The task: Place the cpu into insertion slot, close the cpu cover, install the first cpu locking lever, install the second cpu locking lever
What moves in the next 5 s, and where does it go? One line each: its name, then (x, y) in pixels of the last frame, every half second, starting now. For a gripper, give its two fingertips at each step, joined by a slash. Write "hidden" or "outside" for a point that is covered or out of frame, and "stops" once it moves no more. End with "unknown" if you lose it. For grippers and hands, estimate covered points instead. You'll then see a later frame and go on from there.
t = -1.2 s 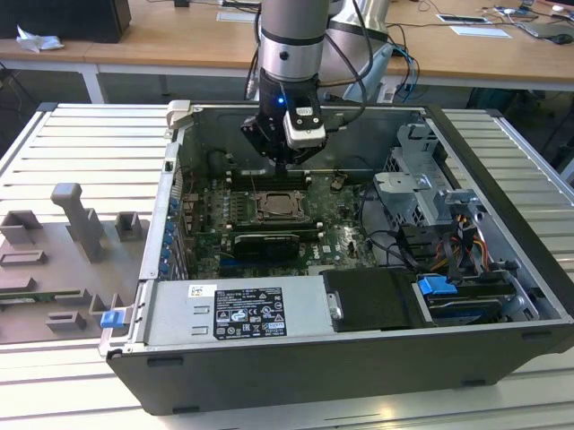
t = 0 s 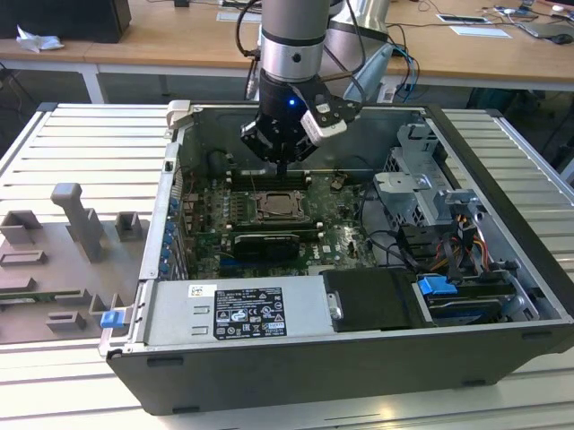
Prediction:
gripper: (281, 181)/(281, 181) (280, 177)/(280, 177) (280, 178)/(279, 178) (279, 179)/(279, 179) (269, 179)/(268, 179) (261, 179)/(261, 179) (256, 179)/(255, 179) (245, 179)/(244, 179) (242, 177)/(242, 177) (241, 173)/(241, 173) (242, 171)/(242, 171)

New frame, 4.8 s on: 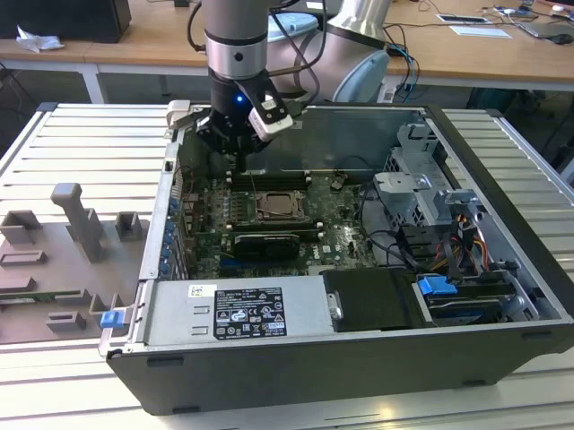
thin metal CPU locking lever: (253, 183) (254, 182) (255, 182) (256, 181) (261, 182) (274, 184) stops
gripper: (241, 172)/(241, 172) (245, 171)/(244, 171) (247, 171)/(246, 171) (250, 171)/(250, 171) (256, 171)/(255, 171) (262, 172)/(262, 172) (269, 172)/(269, 172) (272, 173)/(271, 173) (274, 178)/(274, 178) (277, 179)/(277, 179) (278, 180)/(278, 180)

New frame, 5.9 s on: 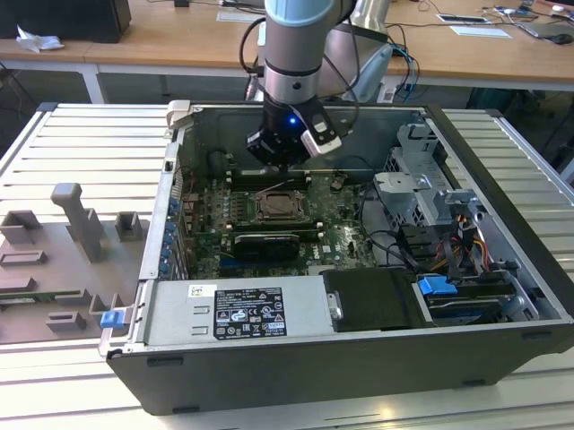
gripper: (282, 180)/(282, 180) (285, 182)/(285, 182) (286, 184)/(286, 184) stops

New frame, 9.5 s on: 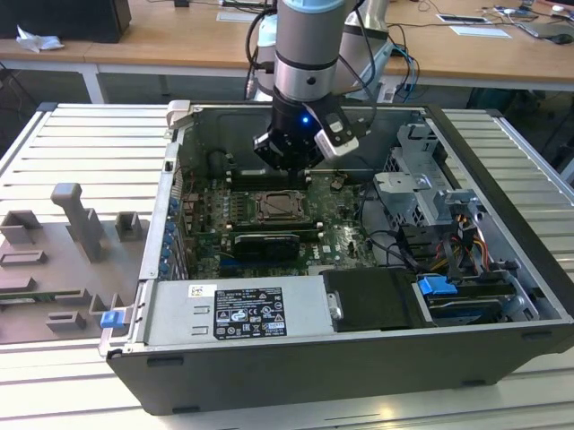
gripper: (291, 184)/(291, 184) (292, 188)/(291, 188) (292, 192)/(292, 192) (292, 194)/(292, 194) (293, 197)/(293, 197) (293, 203)/(293, 203) (293, 206)/(293, 206) (294, 207)/(293, 207) (294, 209)/(294, 209) (293, 210)/(293, 210) (287, 212)/(287, 212)

